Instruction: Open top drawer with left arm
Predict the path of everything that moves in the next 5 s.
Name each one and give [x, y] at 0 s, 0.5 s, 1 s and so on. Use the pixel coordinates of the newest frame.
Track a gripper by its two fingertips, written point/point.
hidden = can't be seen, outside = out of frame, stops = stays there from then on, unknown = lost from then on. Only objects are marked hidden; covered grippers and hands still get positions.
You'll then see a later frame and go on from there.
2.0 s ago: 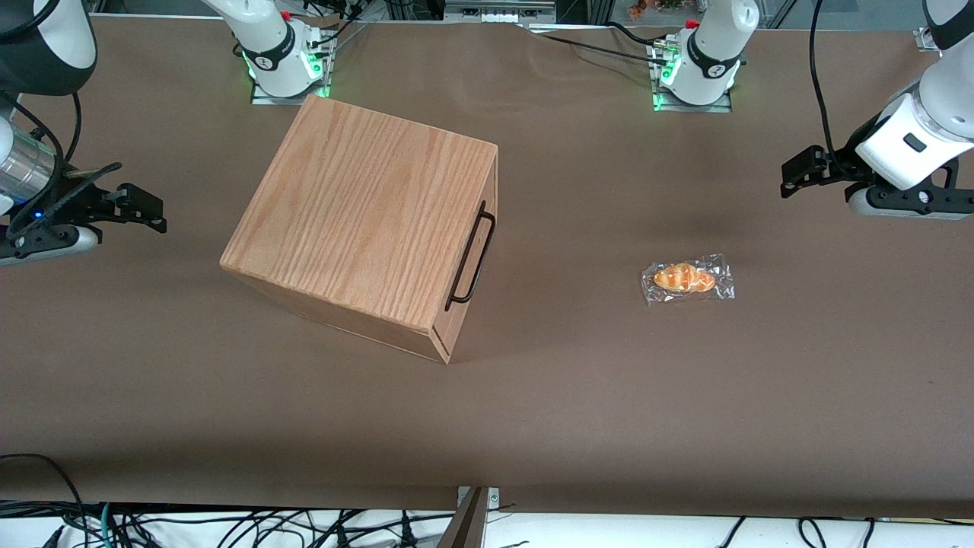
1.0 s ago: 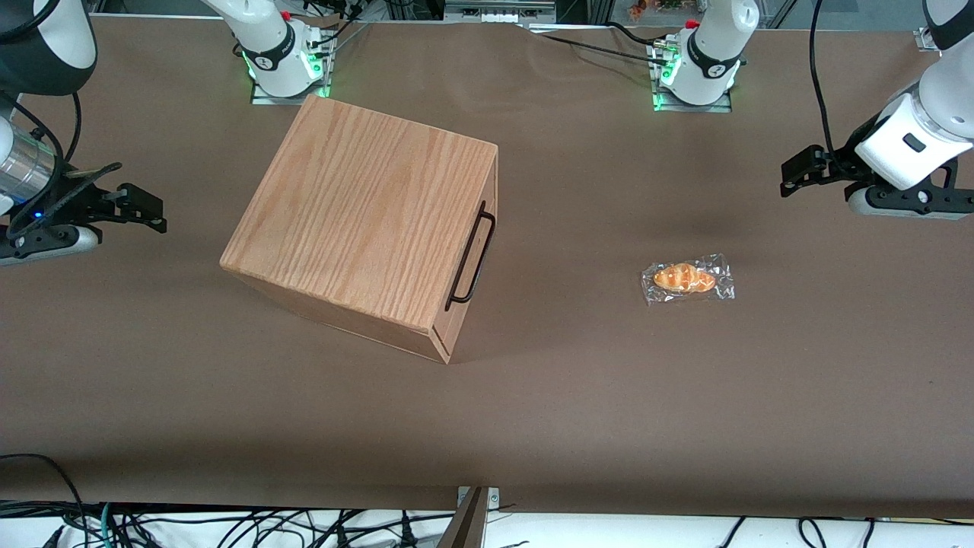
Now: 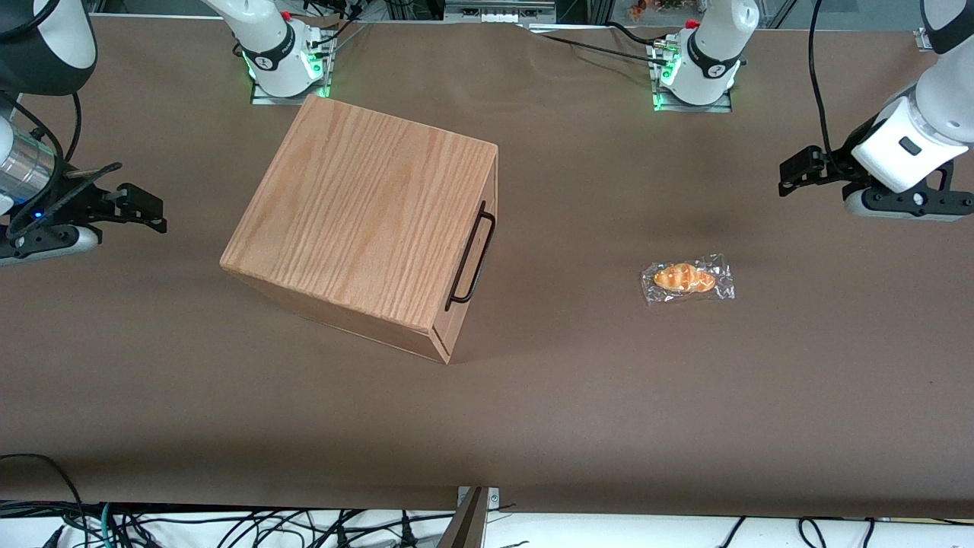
wooden top drawer with black handle: [387, 228] [387, 228] [387, 228] [387, 228] [387, 228] [387, 228] [392, 230] [411, 237] [433, 244] [454, 251] [462, 254]
gripper: [782, 191]/[841, 194] [734, 191]/[791, 200] [617, 228]/[667, 243] [519, 239]/[564, 259] [476, 255]/[519, 276] [472, 260]/[514, 281] [478, 266]/[521, 287] [501, 277]/[544, 296] [526, 285]/[570, 301] [544, 284]/[589, 300] [551, 285]/[596, 299]

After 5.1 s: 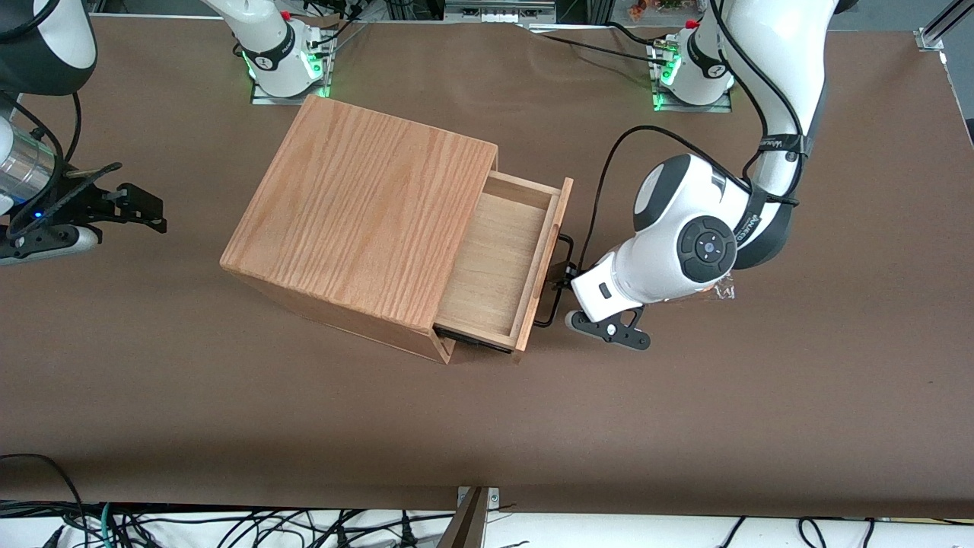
gripper: [555, 286]/[599, 301] [563, 287]/[609, 303] [565, 287]/[610, 303] [568, 288]/[613, 304] [574, 285]/[619, 301] [588, 258]/[637, 277] [673, 217]/[729, 232] [766, 226]/[823, 232] [778, 199]/[839, 203] stops

